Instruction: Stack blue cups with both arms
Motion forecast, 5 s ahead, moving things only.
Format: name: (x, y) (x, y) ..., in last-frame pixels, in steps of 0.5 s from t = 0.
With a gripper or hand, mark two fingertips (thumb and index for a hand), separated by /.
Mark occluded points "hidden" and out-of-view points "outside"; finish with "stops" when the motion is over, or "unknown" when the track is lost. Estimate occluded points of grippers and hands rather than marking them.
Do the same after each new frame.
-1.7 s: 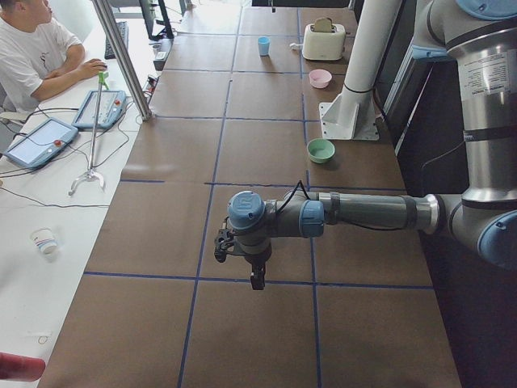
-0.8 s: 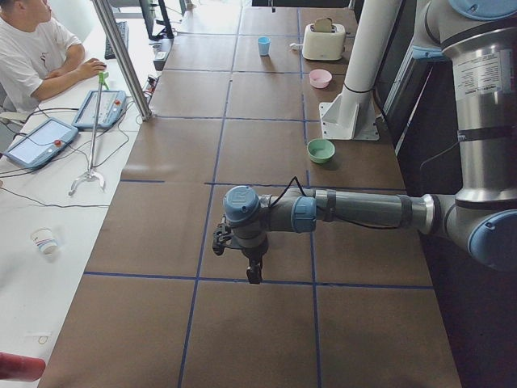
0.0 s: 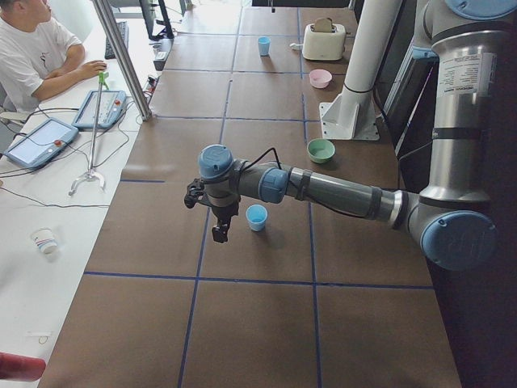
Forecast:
light blue cup: (257, 217) (257, 217) (257, 217) (256, 217) (256, 216) (255, 215) (246, 182) (241, 147) (245, 126) (248, 112) (246, 112)
robot's left gripper: (226, 239)/(236, 215) (239, 230)/(245, 208) (247, 232)/(251, 211) (253, 236)/(257, 216) (254, 234)/(257, 223) (255, 224)/(255, 223) (244, 189)/(244, 188) (241, 143)/(241, 143) (245, 119)/(245, 118) (249, 118)/(250, 116) (241, 118)/(243, 104)

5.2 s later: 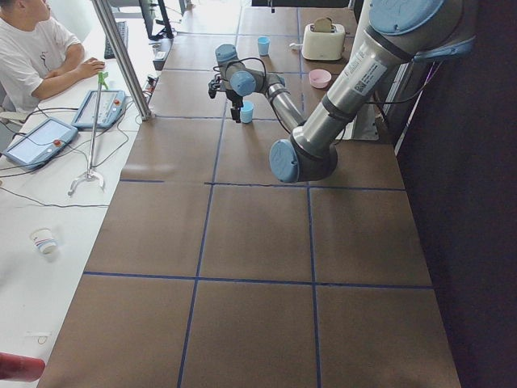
light blue cup: (263, 46) (263, 46) (263, 46) (263, 46) (263, 46) (263, 46) (264, 46) (264, 46) (260, 53) (254, 63) (249, 73)
robot's left gripper: (239, 123)/(242, 108) (226, 173)/(236, 156) (223, 257)/(235, 231) (250, 292)/(256, 261) stops
robot's right gripper: (278, 16)/(275, 11) (275, 16)/(272, 10) (268, 18)/(266, 12) (265, 26)/(263, 20) (265, 38)/(264, 32) (270, 43)/(269, 36) (271, 47)/(270, 41) (270, 46)/(270, 45) (265, 45)/(265, 45) (257, 50)/(257, 50) (255, 76)/(256, 76)

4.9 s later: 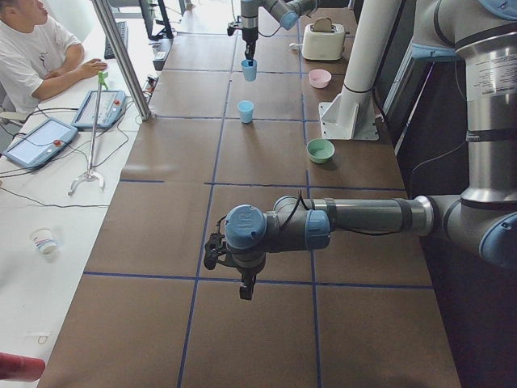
light blue cup: (249, 70) (248, 82) (248, 94) (247, 99) (247, 104) (246, 107) stops
robot's left gripper: (250, 291)/(256, 261) (250, 292)/(256, 261) (250, 292)/(256, 261) (250, 292)/(256, 261) (250, 292)/(256, 261) (250, 292)/(256, 261) (250, 292)/(255, 261) (250, 294)/(255, 263) (248, 293)/(254, 263) (242, 289)/(249, 259) (239, 286)/(245, 256)
robot's right gripper: (256, 70)/(256, 69) (254, 89)/(255, 88) (255, 94)/(255, 94) (254, 96)/(254, 95) (253, 95)/(254, 95) (251, 99)/(255, 93) (247, 94)/(253, 84) (244, 62)/(244, 53) (256, 25)/(252, 19) (277, 11)/(273, 5) (281, 10)/(278, 5)

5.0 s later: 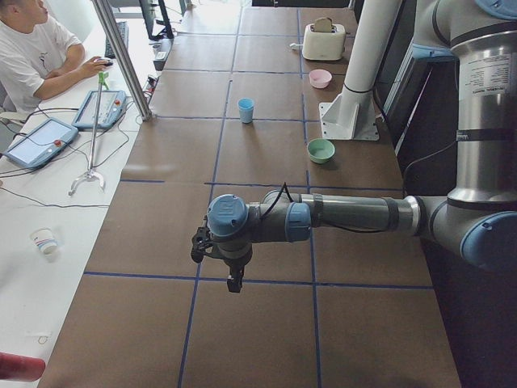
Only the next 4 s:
human hand: (100, 57)/(109, 62) (100, 58)/(108, 62) (100, 58)/(108, 62) (100, 59)/(108, 62) (100, 59)/(108, 62) (99, 62)/(107, 66) (97, 66)/(105, 74) (96, 71)/(103, 82) (95, 74)/(102, 86)

